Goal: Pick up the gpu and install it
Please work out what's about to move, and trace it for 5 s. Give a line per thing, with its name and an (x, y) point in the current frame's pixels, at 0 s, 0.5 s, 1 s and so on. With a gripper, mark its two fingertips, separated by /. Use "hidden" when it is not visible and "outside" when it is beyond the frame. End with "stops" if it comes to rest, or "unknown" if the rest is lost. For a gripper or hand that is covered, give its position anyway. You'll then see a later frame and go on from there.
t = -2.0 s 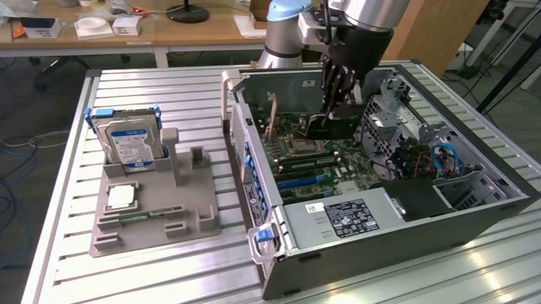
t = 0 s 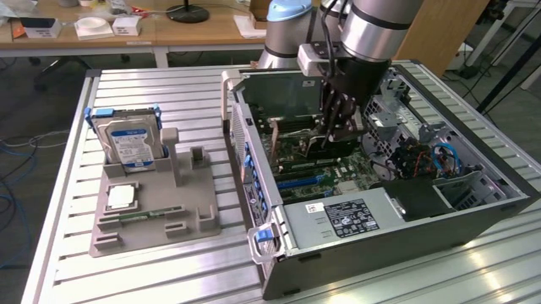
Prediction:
graphics card with black heatsink: (314, 147) (313, 151) (312, 155) (311, 158) (311, 162) (310, 164) (309, 166) (307, 168) stops
gripper: (323, 140)/(326, 147) (322, 144)/(325, 151) (321, 148)/(324, 155) (320, 151)/(323, 158) (320, 154)/(322, 161) (319, 156)/(322, 163) (315, 160)/(318, 167) (313, 162)/(316, 169) stops

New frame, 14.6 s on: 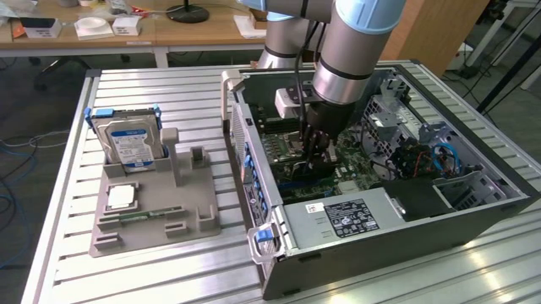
gripper: (304, 166)/(307, 173) (304, 166)/(307, 173) (304, 167)/(307, 173) (304, 168)/(306, 175) (304, 168)/(306, 175) (303, 168)/(306, 175) (303, 155)/(312, 173) (305, 146)/(314, 167) (307, 151)/(312, 164) (308, 156)/(310, 159) (309, 158)/(309, 158)

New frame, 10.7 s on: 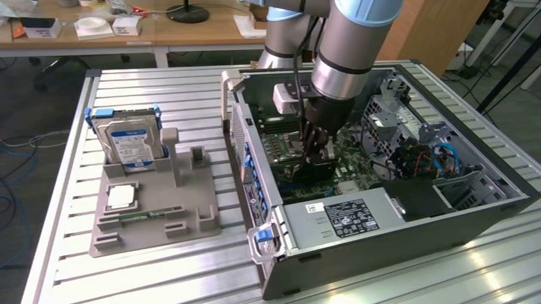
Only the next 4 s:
gripper: (305, 167)/(305, 167) (306, 160)/(306, 161) (298, 159)/(298, 159) (290, 159)/(290, 159) (281, 160)/(281, 160) (272, 161)/(272, 161) (266, 161)/(266, 161) stops

